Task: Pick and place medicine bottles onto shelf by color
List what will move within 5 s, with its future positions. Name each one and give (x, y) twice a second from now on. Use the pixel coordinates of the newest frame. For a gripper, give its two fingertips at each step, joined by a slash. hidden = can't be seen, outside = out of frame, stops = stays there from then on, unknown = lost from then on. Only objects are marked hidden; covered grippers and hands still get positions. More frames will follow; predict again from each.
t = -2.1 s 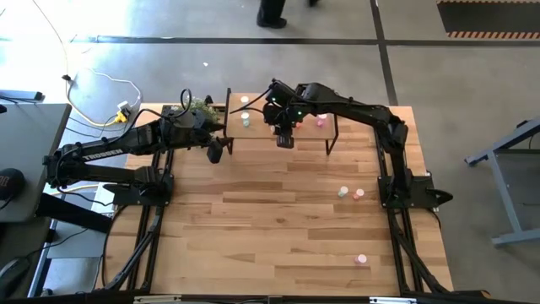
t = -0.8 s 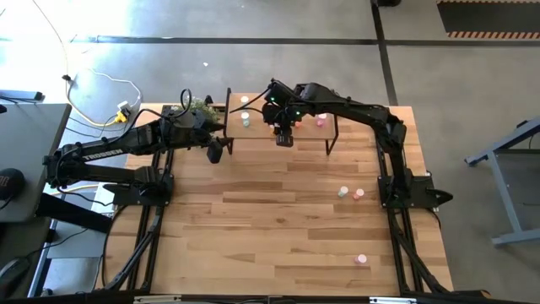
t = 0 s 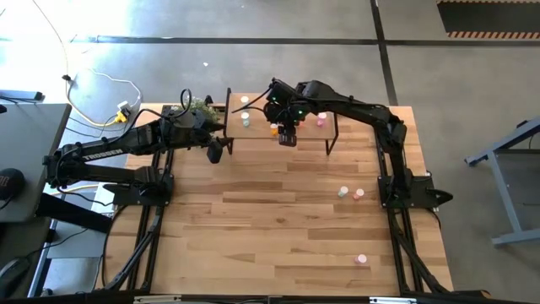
robot's right gripper: (279, 133)/(280, 124) (292, 143)/(294, 135) (293, 153)/(296, 145) (313, 169)/(318, 163) (341, 182)/(348, 178) (357, 194)/(364, 190) (357, 195)/(366, 191) (356, 193)/(365, 189) (361, 201)/(365, 192) stops

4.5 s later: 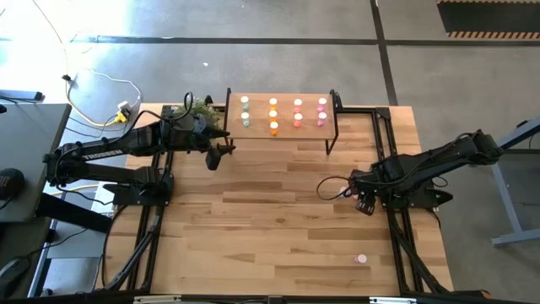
green medicine bottle: (343, 192) (343, 192) (343, 192) (343, 192) hidden hidden hidden hidden (309, 178) (294, 184) (280, 184)
robot's left gripper: (230, 135)/(235, 147) (230, 135)/(235, 147) (230, 135)/(235, 147) (230, 135)/(235, 147) (230, 135)/(235, 147) (230, 134)/(235, 147) (230, 134)/(235, 147) (231, 136)/(236, 149) (255, 152)/(259, 167) (272, 173)/(273, 187) (276, 179)/(276, 193)
robot's right gripper: (361, 200)/(364, 191) (360, 200)/(365, 191) (350, 201)/(355, 193) (347, 195)/(354, 189) (341, 192)/(350, 185) (338, 194)/(346, 188) (340, 192)/(344, 189) (333, 191)/(337, 188) (313, 179)/(316, 176) (295, 186)/(297, 181) (281, 187)/(282, 182)

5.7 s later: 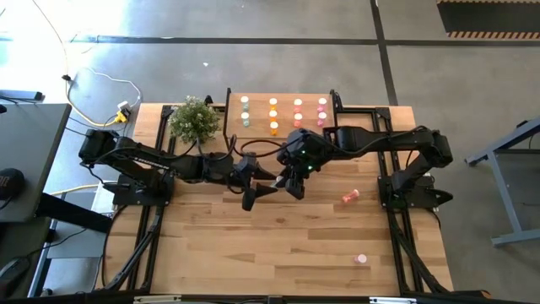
green medicine bottle: (278, 183) (278, 183) (278, 183) (277, 182) (275, 172) (254, 152) (238, 136) (243, 136) (246, 131) stops
robot's left gripper: (277, 179)/(277, 190) (277, 182)/(277, 190) (277, 183)/(277, 188) (277, 183)/(277, 188) (276, 173)/(276, 178) (256, 141)/(259, 146) (237, 136)/(242, 139) (243, 138)/(247, 140) (245, 131)/(249, 133) stops
robot's right gripper: (277, 186)/(278, 181) (277, 185)/(278, 180) (277, 185)/(278, 180) (275, 185)/(277, 177) (272, 165)/(275, 155) (282, 117)/(288, 107) (303, 79)/(310, 68) (307, 75)/(314, 64) stops

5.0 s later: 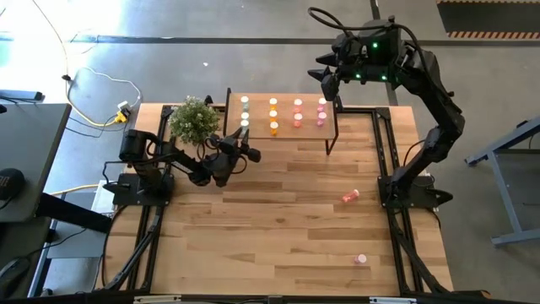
robot's left gripper: (243, 128)/(248, 130) (244, 128)/(248, 130) (241, 128)/(251, 131) (239, 127)/(252, 132) (242, 123)/(255, 127) (240, 118)/(254, 122) (218, 104)/(234, 110) (227, 131)/(235, 146) (226, 138)/(231, 154) stops
robot's right gripper: (309, 72)/(316, 62) (309, 72)/(316, 62) (309, 73)/(316, 62) (309, 73)/(316, 62) (309, 73)/(316, 62) (309, 74)/(317, 63) (317, 86)/(325, 78) (317, 124)/(327, 117) (328, 162)/(341, 161) (342, 174)/(354, 178) (336, 185)/(347, 190)

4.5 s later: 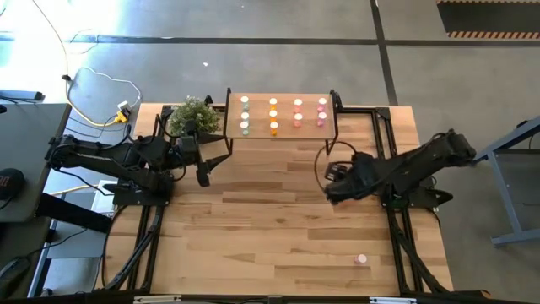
robot's left gripper: (226, 138)/(231, 155) (226, 137)/(230, 153) (225, 135)/(230, 151) (220, 127)/(228, 141) (220, 128)/(228, 140) (221, 129)/(229, 142) (226, 133)/(234, 147) (226, 133)/(234, 147) (228, 135)/(234, 149) (236, 152)/(240, 163) (251, 177)/(252, 183)
robot's right gripper: (342, 174)/(354, 178) (336, 185)/(347, 190) (349, 198)/(356, 189) (360, 200)/(359, 189) (358, 202)/(357, 190) (350, 202)/(348, 190) (354, 201)/(350, 191) (356, 202)/(353, 193) (355, 198)/(354, 195) (322, 185)/(322, 182) (297, 173)/(296, 169)

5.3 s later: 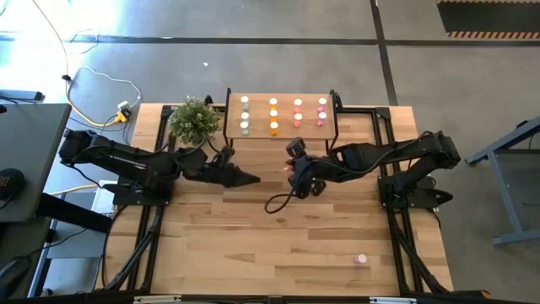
coral red medicine bottle: (289, 170) (277, 167) (275, 166) (274, 165) (273, 165) (273, 165) (273, 165) (273, 165) (273, 165) (272, 162) (268, 155)
robot's left gripper: (259, 180)/(260, 181) (268, 182)/(268, 179) (272, 178)/(272, 175) (276, 175)/(276, 173) (276, 175)/(276, 174) (276, 173)/(276, 172) (276, 174)/(276, 173) (276, 175)/(276, 173) (275, 176)/(275, 175) (276, 173)/(275, 172) (274, 165)/(273, 166)
robot's right gripper: (291, 168)/(289, 164) (278, 168)/(276, 165) (275, 169)/(273, 167) (273, 167)/(271, 165) (273, 166)/(271, 164) (273, 166)/(270, 164) (272, 165)/(270, 163) (272, 165)/(269, 163) (271, 164)/(267, 157) (273, 158)/(271, 150) (280, 146)/(280, 137)

